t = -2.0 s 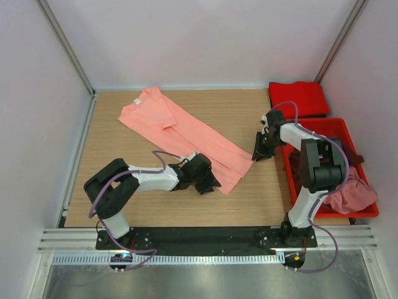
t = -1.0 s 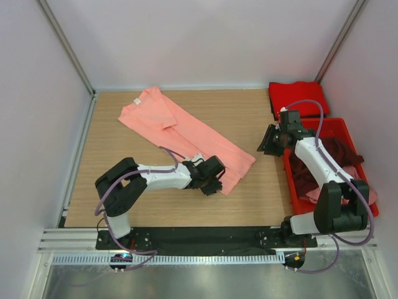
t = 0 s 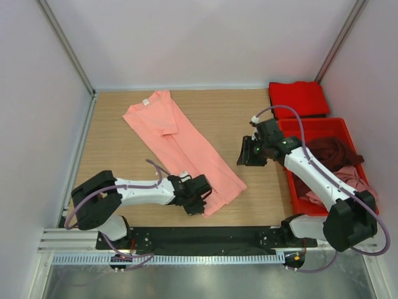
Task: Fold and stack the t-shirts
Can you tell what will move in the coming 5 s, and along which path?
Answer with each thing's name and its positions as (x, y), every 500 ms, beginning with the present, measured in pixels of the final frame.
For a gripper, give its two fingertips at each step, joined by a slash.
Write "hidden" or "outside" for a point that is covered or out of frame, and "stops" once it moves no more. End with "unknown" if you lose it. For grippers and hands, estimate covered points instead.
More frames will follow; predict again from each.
robot's left gripper: (201, 212)/(201, 212) (171, 225)/(178, 220) (174, 221)/(182, 214) (186, 218)/(190, 214) (172, 224)/(174, 222) (174, 222)/(182, 215) (183, 218)/(185, 215) (175, 218)/(176, 217) (160, 202)/(167, 195) (167, 193)/(173, 188) (171, 191)/(173, 189)
robot's right gripper: (239, 163)/(246, 164) (234, 193)/(241, 193) (234, 196)/(239, 196) (235, 197)/(238, 197) stops

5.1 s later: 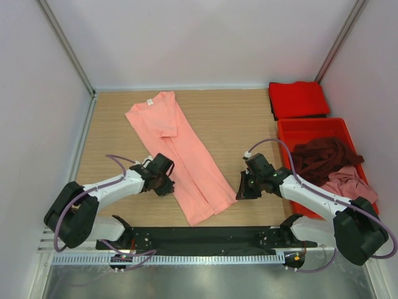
salmon pink t-shirt: (179, 156) (178, 158) (178, 159) (178, 159) (178, 159) (179, 159) (178, 158) (175, 151) (171, 143) (169, 137) (168, 136)
robot's left gripper: (172, 190)/(172, 190) (166, 195)/(169, 193) (173, 212)/(180, 207) (186, 221)/(192, 217) (187, 225)/(192, 221) (190, 224)/(190, 224) (186, 224)/(186, 224) (172, 192)/(172, 192) (153, 166)/(153, 166) (147, 152)/(147, 152) (147, 147)/(147, 147)
robot's right gripper: (237, 198)/(237, 198) (237, 198)/(237, 198) (237, 199)/(237, 199) (237, 199)/(237, 199) (237, 199)/(237, 199) (237, 199)/(237, 199) (236, 197)/(236, 197) (222, 168)/(222, 168) (199, 133)/(199, 133) (193, 123)/(193, 123) (189, 119)/(189, 119)

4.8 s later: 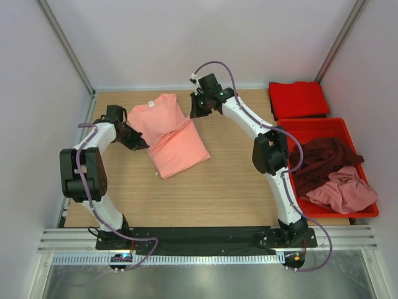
salmon pink t-shirt: (168, 136) (167, 135) (167, 135) (167, 135) (167, 135) (167, 135) (167, 135) (168, 136) (182, 146) (185, 148) (185, 148)
robot's left gripper: (148, 147)/(148, 147) (146, 146)/(146, 146) (130, 141)/(133, 137) (158, 155)/(162, 152) (155, 166)/(160, 163) (143, 160)/(151, 156) (143, 159)/(149, 153) (148, 169)/(153, 163) (145, 168)/(151, 163) (155, 188)/(162, 183) (160, 188)/(164, 185)
robot's right gripper: (191, 117)/(191, 117) (187, 122)/(187, 122) (184, 118)/(192, 118) (197, 138)/(204, 136) (204, 153)/(209, 151) (212, 170)/(212, 170) (204, 151)/(211, 151) (207, 154)/(207, 154) (217, 178)/(217, 178) (219, 181)/(222, 181) (216, 180)/(217, 181)

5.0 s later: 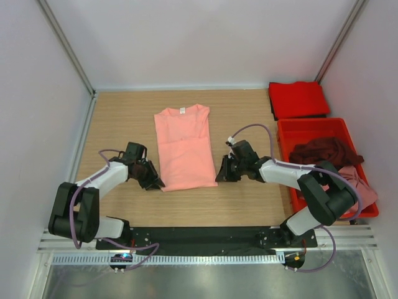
robot's left gripper: (161, 187)/(164, 185) (163, 187)/(163, 187) (163, 188)/(163, 188) (163, 188)/(163, 188) (163, 188)/(163, 188) (162, 189)/(162, 189) (156, 178)/(160, 175) (170, 192)/(173, 190) (164, 192)/(170, 188) (159, 198)/(165, 195) (161, 197)/(166, 195)
robot's right gripper: (216, 180)/(217, 180) (216, 180)/(217, 180) (213, 180)/(217, 180) (213, 180)/(217, 181) (216, 181)/(216, 181) (220, 189)/(220, 189) (221, 185)/(224, 185) (212, 187)/(213, 187) (216, 190)/(219, 190) (219, 190)/(225, 191) (216, 192)/(220, 193)

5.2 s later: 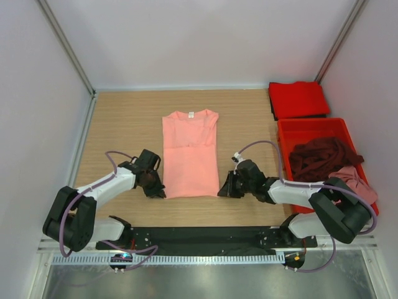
salmon pink t-shirt: (191, 154) (194, 157) (196, 154) (198, 150) (198, 144) (197, 138) (199, 133) (203, 130) (207, 130) stops
robot's left gripper: (163, 196)/(164, 196) (164, 195)/(164, 195) (166, 188)/(166, 188) (167, 161)/(167, 161) (169, 127)/(169, 127) (175, 112)/(175, 112) (177, 105)/(177, 105) (184, 100)/(187, 98) (176, 105)/(182, 102) (178, 134)/(184, 131) (171, 126)/(178, 123)
robot's right gripper: (219, 194)/(219, 194) (224, 197)/(224, 197) (231, 194)/(231, 194) (231, 177)/(231, 177) (231, 141)/(231, 141) (231, 126)/(231, 126) (227, 119)/(227, 119) (236, 118)/(236, 118) (234, 124)/(243, 127) (228, 135)/(232, 137) (227, 137)/(232, 139)

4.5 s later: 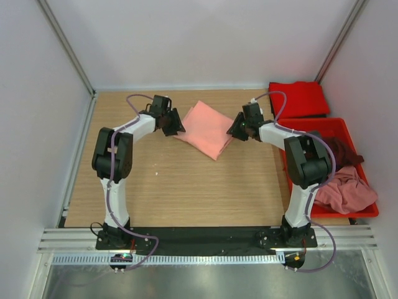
salmon pink t-shirt: (207, 130) (206, 130) (205, 131) (206, 136) (210, 144) (215, 151) stops
robot's left gripper: (178, 133)/(185, 130) (171, 128)/(178, 125) (173, 125)/(180, 123) (172, 135)/(177, 134) (173, 136)/(179, 133) (200, 127)/(205, 124) (197, 125)/(202, 123) (189, 120)/(195, 118) (178, 157)/(184, 155) (175, 163)/(181, 161) (170, 163)/(179, 159)
robot's right gripper: (228, 133)/(232, 135) (227, 138)/(231, 139) (217, 142)/(224, 145) (220, 160)/(220, 160) (237, 175)/(245, 177) (232, 158)/(232, 158) (233, 159)/(233, 159) (239, 147)/(246, 151) (241, 144)/(251, 150) (239, 142)/(242, 144) (236, 141)/(244, 145)

